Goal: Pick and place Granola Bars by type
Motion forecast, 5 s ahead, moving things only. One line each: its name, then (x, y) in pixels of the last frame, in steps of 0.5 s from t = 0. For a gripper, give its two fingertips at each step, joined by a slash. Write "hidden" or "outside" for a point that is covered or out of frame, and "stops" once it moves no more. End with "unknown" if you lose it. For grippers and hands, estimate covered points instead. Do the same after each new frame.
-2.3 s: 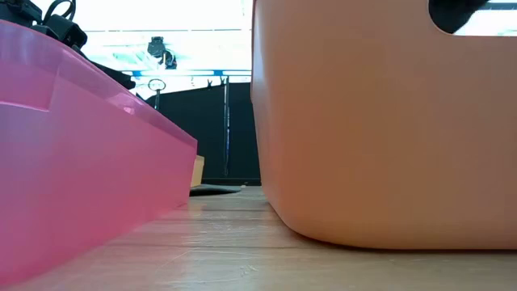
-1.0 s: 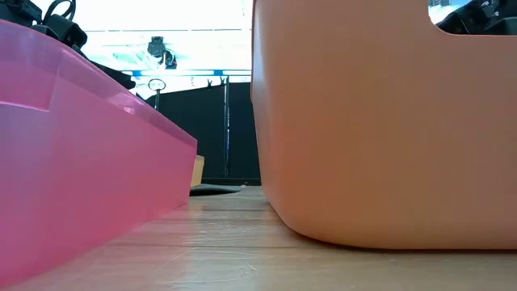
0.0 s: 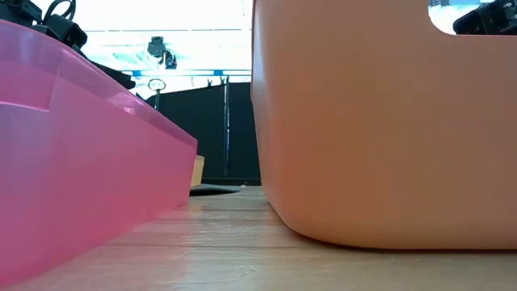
left gripper: (135, 84)/(131, 77) (135, 77)/(131, 69) (136, 70)/(131, 62) stops

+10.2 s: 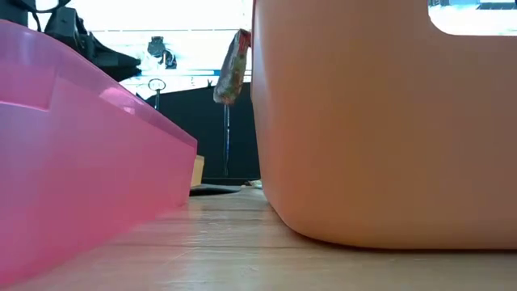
granola bar in red and clear wrapper: (233, 68) (232, 70) (232, 73) (232, 74) (232, 75) (232, 75) (230, 77) (225, 82) (193, 82) (160, 80) hidden
left gripper: (141, 71)/(141, 61) (178, 66)/(177, 59) (215, 61)/(213, 57) (234, 57)/(232, 54) (241, 54)/(238, 51) (242, 52)/(240, 48) (238, 53)/(237, 50) (233, 60)/(231, 57) (198, 61)/(197, 58) (161, 61)/(160, 58) (128, 100)/(127, 97)
right gripper: (250, 37)/(250, 42) (248, 42)/(248, 47) (246, 47)/(246, 51) (246, 49)/(246, 53) (246, 49)/(246, 53) (246, 49)/(246, 53) (246, 49)/(246, 53) outside outside outside outside

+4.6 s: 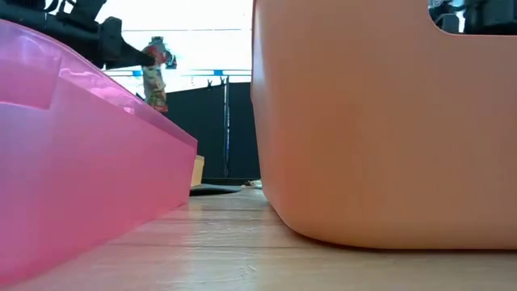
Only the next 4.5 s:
left gripper: (154, 61)/(153, 58) (122, 110)/(120, 107) (104, 146)/(103, 143) (109, 159)/(109, 156) (121, 162)/(126, 158) (118, 163)/(139, 158) (190, 101)/(203, 94) (243, 121)/(263, 114) (264, 160)/(288, 155) (263, 162)/(288, 156)

